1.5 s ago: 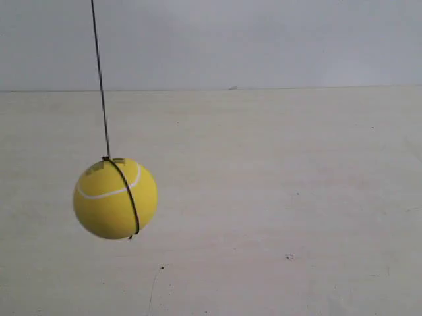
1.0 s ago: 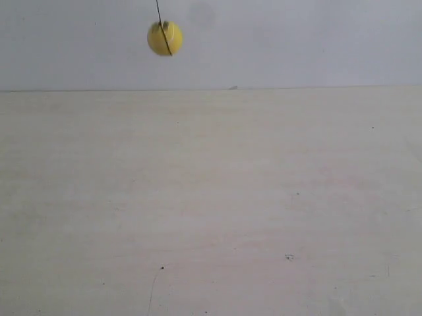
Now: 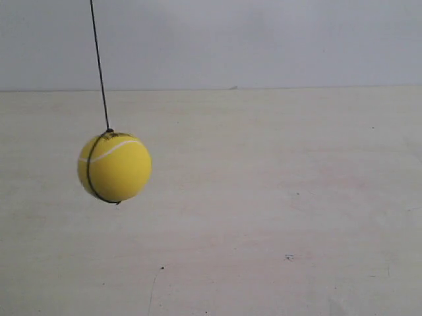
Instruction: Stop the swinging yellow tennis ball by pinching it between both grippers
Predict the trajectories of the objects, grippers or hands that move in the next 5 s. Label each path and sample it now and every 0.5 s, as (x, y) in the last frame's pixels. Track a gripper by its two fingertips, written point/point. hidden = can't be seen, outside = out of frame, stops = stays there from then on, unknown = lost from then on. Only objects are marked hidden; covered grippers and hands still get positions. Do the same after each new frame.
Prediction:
yellow tennis ball: (114, 167) (125, 117) (136, 67) (148, 17) (146, 18) (145, 20) (144, 21) (105, 65) (92, 72) (131, 60) (141, 56)
robot's left gripper: outside outside outside outside outside outside outside outside (103, 12)/(105, 13) (108, 18)/(109, 19) (111, 19)/(112, 20)
robot's right gripper: outside outside (363, 29)/(363, 29) outside outside (273, 105)/(273, 105) (181, 199)/(181, 199) (148, 174)/(148, 174) (130, 148)/(130, 148) (107, 102)/(107, 102) (118, 91)/(118, 91)

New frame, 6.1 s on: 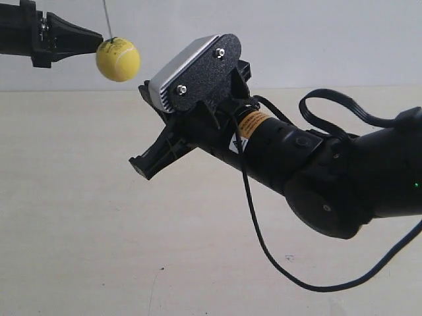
yellow tennis ball: (118, 59) (105, 65) (93, 71) (80, 76) (111, 73) (142, 69) (143, 72) (119, 84) (109, 86) (128, 80) (130, 84)
robot's left gripper: (103, 41)/(104, 43) (90, 40)/(91, 41) (86, 58)/(87, 59) (87, 60)/(87, 61) (86, 69)/(87, 70) (109, 73)/(110, 74) (112, 73)/(113, 75) (112, 73)/(113, 75) (112, 73)/(113, 75) (104, 72)/(104, 73) (110, 73)/(110, 74)
robot's right gripper: (146, 89)/(146, 89) (181, 74)/(181, 74) (183, 48)/(183, 48) (172, 83)/(172, 83) (168, 79)/(168, 79) (160, 71)/(160, 71) (156, 74)/(156, 74) (161, 73)/(161, 73) (151, 86)/(151, 86) (148, 88)/(148, 88) (150, 82)/(150, 82)

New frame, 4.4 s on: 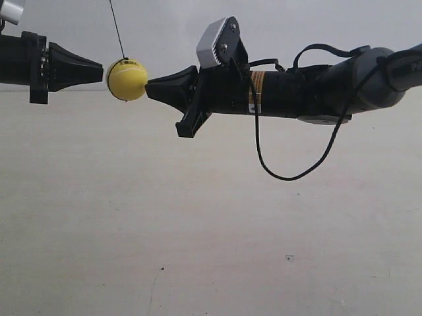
yellow tennis ball: (127, 80) (129, 83) (119, 91) (125, 86) (130, 84) (127, 91) (127, 97) (128, 101) (129, 105) (129, 103) (126, 101)
robot's left gripper: (104, 72)/(104, 73) (110, 73)/(110, 74) (110, 73)/(110, 74) (110, 73)/(110, 74) (110, 73)/(110, 75) (110, 73)/(110, 75) (113, 84)/(113, 85) (114, 85)/(114, 87) (114, 85)/(114, 87) (113, 84)/(114, 85) (112, 80)/(112, 81)
robot's right gripper: (149, 88)/(149, 88) (150, 83)/(150, 83) (151, 96)/(151, 96) (148, 92)/(148, 92) (148, 89)/(148, 89) (146, 75)/(146, 75) (147, 92)/(147, 92) (147, 92)/(147, 92) (147, 92)/(147, 92) (142, 85)/(142, 85) (142, 85)/(142, 85)

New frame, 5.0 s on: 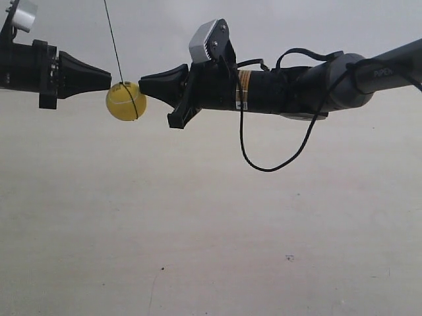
yellow tennis ball: (126, 101) (126, 99) (123, 94) (125, 84) (126, 82) (125, 90) (124, 98) (127, 102) (128, 109) (123, 105) (127, 109)
robot's left gripper: (112, 80)/(112, 81) (93, 68)/(94, 70) (74, 14)/(74, 16) outside stops
robot's right gripper: (142, 85)/(142, 85) (152, 82)/(152, 82) (146, 43)/(146, 43) outside outside stops

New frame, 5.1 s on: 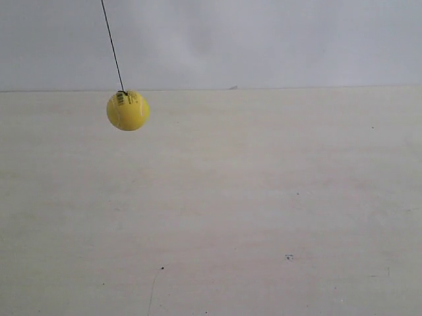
yellow tennis ball: (128, 111) (123, 112) (125, 115) (125, 122) (120, 127) (115, 131) (115, 127) (118, 118) (109, 126) (116, 115) (117, 122)

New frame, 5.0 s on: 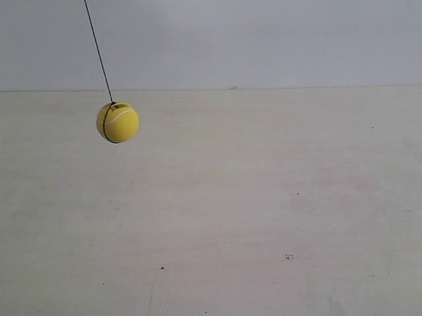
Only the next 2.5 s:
yellow tennis ball: (117, 122) (109, 122) (107, 123) (105, 124) (116, 118) (104, 130)

